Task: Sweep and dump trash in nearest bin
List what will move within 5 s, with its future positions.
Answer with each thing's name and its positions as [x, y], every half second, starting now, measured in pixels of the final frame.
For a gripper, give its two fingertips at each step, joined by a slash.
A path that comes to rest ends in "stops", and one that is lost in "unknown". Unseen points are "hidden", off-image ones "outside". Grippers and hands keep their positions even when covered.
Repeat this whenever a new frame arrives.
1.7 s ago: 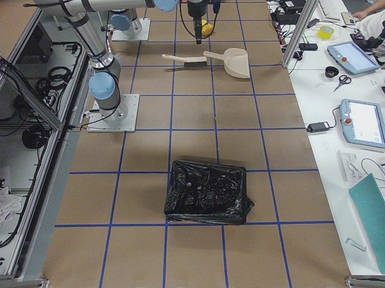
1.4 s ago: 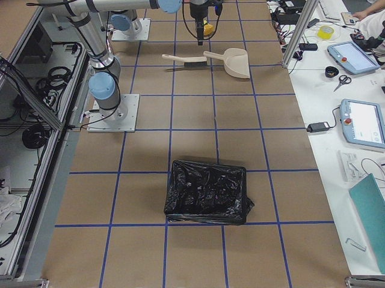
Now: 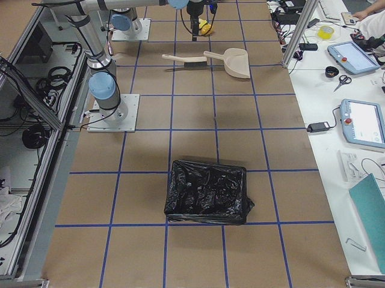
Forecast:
beige dustpan: [234, 62] [234, 62] [234, 62] [234, 62] [234, 62] [234, 62] [235, 62] [237, 55] [239, 44] [241, 33] [235, 20]
robot's left gripper: outside [230, 7]/[230, 14] [237, 26]/[238, 33] [230, 43]/[230, 51] [218, 52]/[217, 60] [216, 55]/[215, 62] [216, 57]/[216, 60] [217, 55]/[216, 58] [222, 46]/[220, 49] [226, 26]/[224, 29] [222, 7]/[219, 9]
robot's right gripper: [193, 29]/[194, 40] [187, 34]/[189, 44] [178, 43]/[180, 53] [172, 47]/[174, 56] [168, 51]/[170, 60] [167, 54]/[169, 62] [167, 55]/[169, 63] [167, 57]/[169, 63] [168, 57]/[169, 61] [169, 57]/[170, 60] [172, 54]/[172, 57]

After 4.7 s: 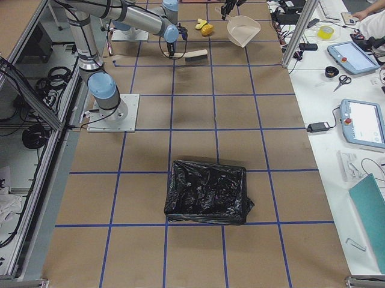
cream hand brush with black bristles: [191, 55] [192, 54] [195, 51] [199, 45] [203, 42] [205, 41] [208, 40] [205, 39] [202, 37] [202, 31] [203, 25]
beige dustpan: [242, 29] [230, 14] [220, 8] [212, 7] [207, 7] [206, 8] stops
robot's left gripper: [225, 18]/[222, 20] [219, 0]/[215, 1] outside outside outside outside stops
robot's right gripper: [170, 56]/[171, 59] [172, 54]/[172, 57] [173, 50]/[174, 53] [178, 43]/[179, 46] [183, 41]/[184, 43] [185, 37]/[187, 39] [189, 36]/[189, 38] [187, 33]/[186, 36] [184, 31]/[182, 33] [184, 29]/[183, 31] [185, 24]/[185, 26]

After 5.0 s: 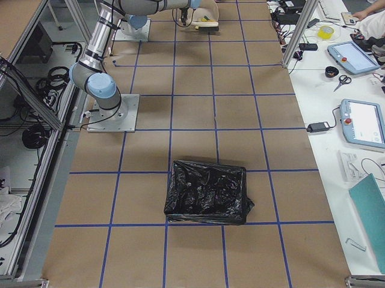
cream hand brush with black bristles: [203, 25] [202, 20] [200, 14] [199, 16] [199, 19] stops
orange potato-like lump: [210, 23] [211, 20] [211, 18] [211, 18] [211, 19] [211, 19] [211, 19] [211, 19] [211, 18] stops
yellow sponge piece: [206, 19] [211, 15] [211, 13] [211, 13] stops
pale bread piece: [201, 22] [198, 21] [197, 20] [199, 19] [200, 17] [201, 16] [200, 17] [200, 17] [200, 16] [199, 14] [199, 12]
robot's right gripper: [185, 24]/[185, 26] [184, 19]/[184, 21] [182, 13]/[182, 16] [180, 12]/[180, 14] [180, 16]/[179, 18] [182, 25]/[182, 26] [185, 25]/[184, 27] [184, 19]/[183, 21] [181, 14]/[181, 16] [179, 9]/[179, 11] [179, 11]/[179, 13]

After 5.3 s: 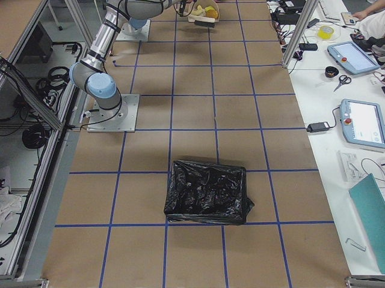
cream hand brush with black bristles: [199, 20] [202, 29] [204, 38] [207, 48] [200, 55] [195, 58] [193, 59] [192, 59] [191, 60] stops
robot's right gripper: [182, 15]/[181, 17] [193, 20]/[192, 21] [194, 30]/[194, 32] [186, 44]/[185, 46] [179, 50]/[178, 53] [174, 53]/[173, 55] [173, 53]/[172, 55] [172, 53]/[171, 56] stops

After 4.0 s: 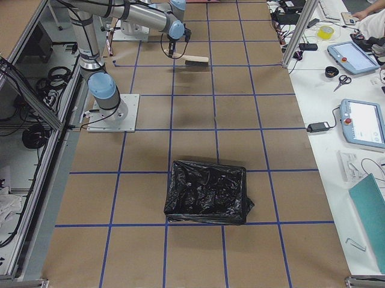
beige dustpan: hidden hidden hidden hidden hidden hidden hidden [240, 16] [239, 28] [237, 46] [232, 56]
robot's left gripper: outside outside outside outside outside outside outside [221, 0]/[221, 3] [221, 22]/[220, 25] [217, 43]/[216, 46] [212, 52]/[211, 55]
robot's right gripper: [170, 55]/[170, 57] [170, 55]/[170, 57] [170, 54]/[170, 58] [171, 53]/[171, 58] [179, 40]/[179, 49] [188, 33]/[189, 43] [194, 38]/[197, 49] [205, 47]/[208, 58] [206, 46]/[208, 58] [201, 40]/[204, 51] [198, 39]/[201, 50]

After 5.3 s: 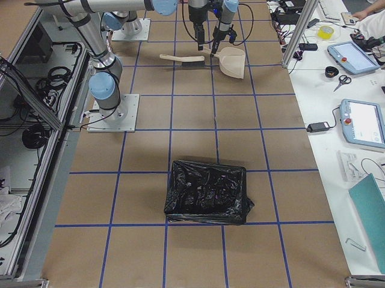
robot's left gripper: [212, 54]/[211, 57] [213, 54]/[213, 57] [213, 54]/[213, 57] [214, 53]/[214, 58] [216, 41]/[216, 49] [206, 20]/[205, 28] [187, 7]/[185, 15] [183, 1]/[183, 9] outside outside outside

